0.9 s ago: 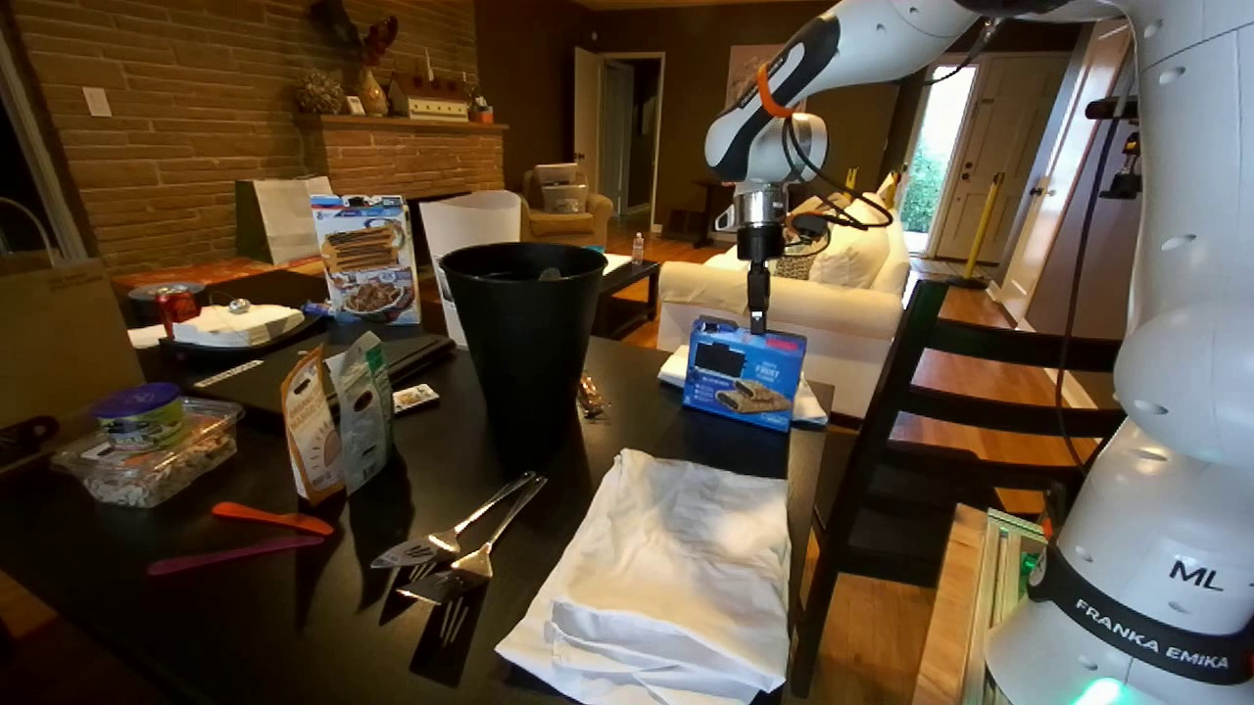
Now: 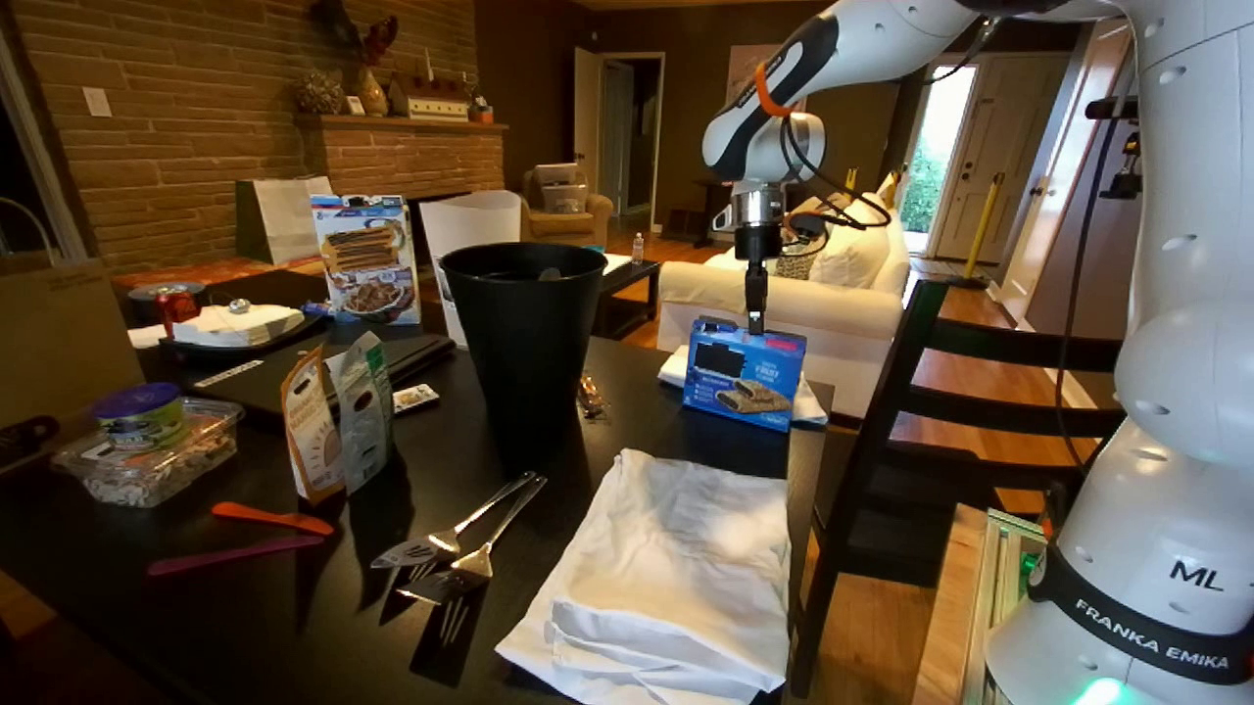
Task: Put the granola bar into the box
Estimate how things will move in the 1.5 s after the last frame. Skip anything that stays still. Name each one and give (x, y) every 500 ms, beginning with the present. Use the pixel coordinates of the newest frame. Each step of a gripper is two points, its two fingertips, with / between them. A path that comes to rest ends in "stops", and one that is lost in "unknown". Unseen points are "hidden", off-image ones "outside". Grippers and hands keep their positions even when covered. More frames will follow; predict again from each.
gripper: (761, 332)/(759, 333) (758, 321)/(754, 324) (755, 300)/(748, 304) (756, 237)/(748, 245)

